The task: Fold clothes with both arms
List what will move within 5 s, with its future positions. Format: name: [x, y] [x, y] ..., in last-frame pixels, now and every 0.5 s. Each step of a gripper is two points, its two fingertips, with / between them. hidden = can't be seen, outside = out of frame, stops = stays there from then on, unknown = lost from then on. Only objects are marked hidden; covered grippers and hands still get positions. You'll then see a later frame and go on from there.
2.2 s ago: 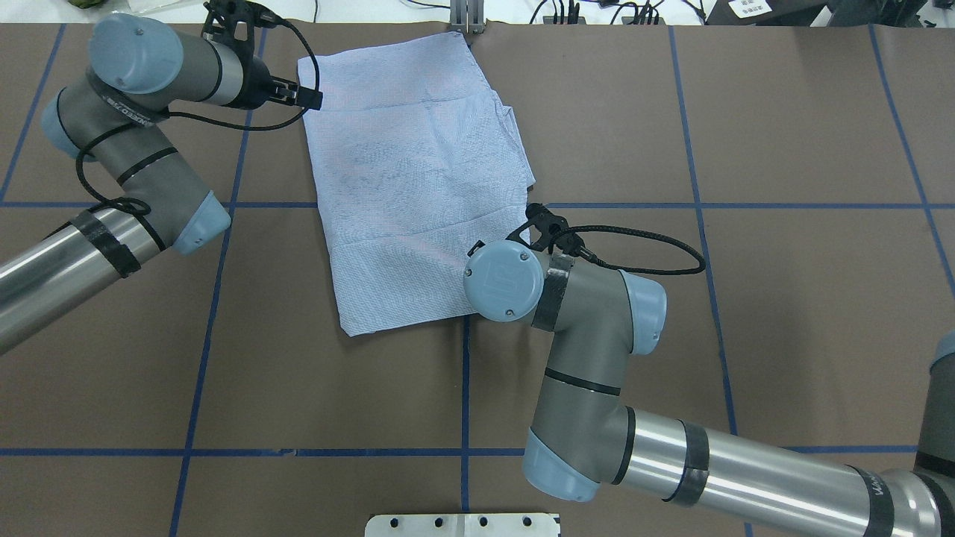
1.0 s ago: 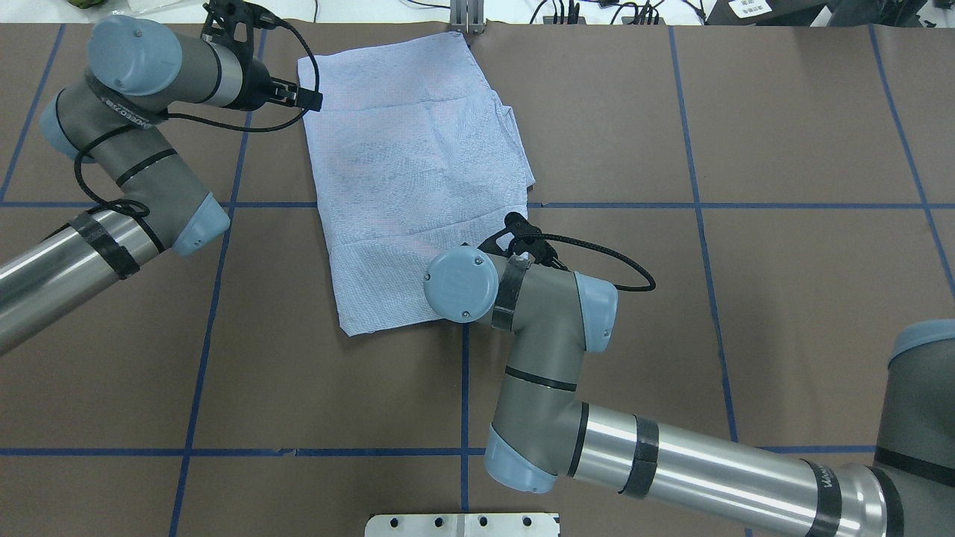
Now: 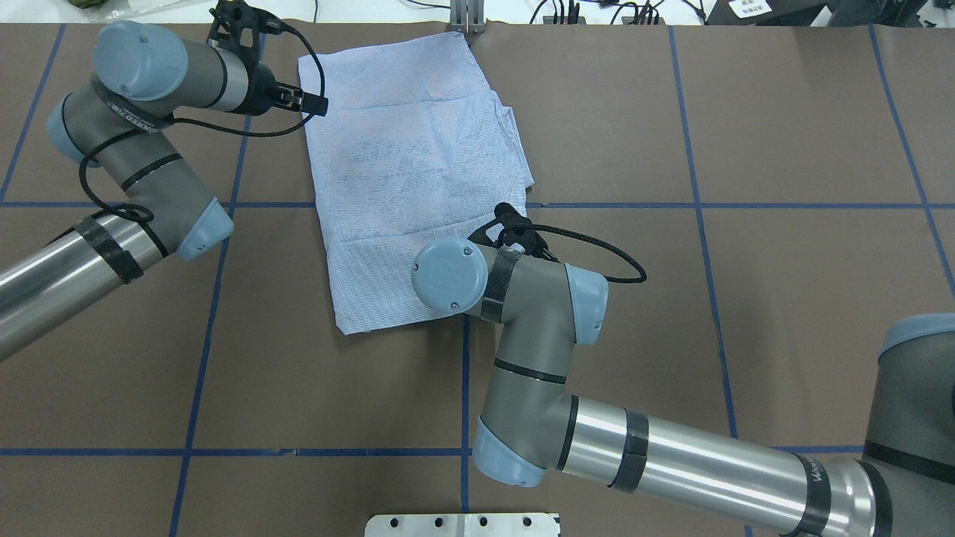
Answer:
light blue striped shirt: [418, 183] [418, 183] [418, 183] [418, 183] [418, 183] [425, 189] [449, 227] [491, 330] [494, 355] [491, 317] [492, 302]
robot's left gripper: [278, 93]/[324, 107] [280, 138]/[327, 147] [296, 253]/[342, 258] [323, 315]/[359, 315] [344, 327]/[362, 327] [371, 325]/[372, 325] [396, 337]/[396, 337] [390, 427]/[391, 427] [394, 454]/[395, 454] [422, 344]/[423, 344] [413, 225]/[413, 224]
robot's right gripper: [485, 271]/[493, 280] [487, 271]/[489, 274] [486, 269]/[488, 272] [487, 269]/[489, 271] [487, 268]/[489, 271] [496, 271]/[498, 273] [532, 327]/[534, 329] [560, 438]/[563, 441] [586, 427]/[589, 430] [567, 340]/[570, 343] [565, 269]/[568, 271]

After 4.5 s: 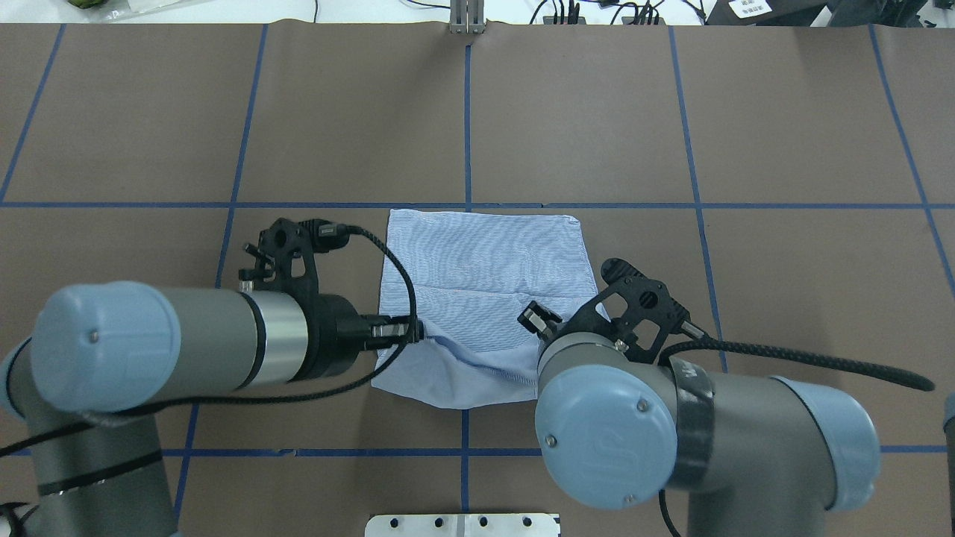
light blue striped shirt: [491, 310] [492, 301] [494, 291] [495, 286] stops
robot's left gripper: [420, 331]/[421, 331] [413, 218]/[414, 218] [416, 197]/[417, 197] [412, 198]/[413, 198] [372, 181]/[409, 189] [330, 171]/[380, 186] [247, 174]/[299, 198] [74, 146]/[128, 188] outside outside outside
robot's right gripper: [566, 333]/[569, 335] [565, 264]/[568, 267] [555, 235]/[558, 237] [544, 229]/[549, 232] [520, 204]/[562, 227] [496, 223]/[549, 245] [560, 159]/[618, 175] [750, 104]/[819, 104] outside outside outside

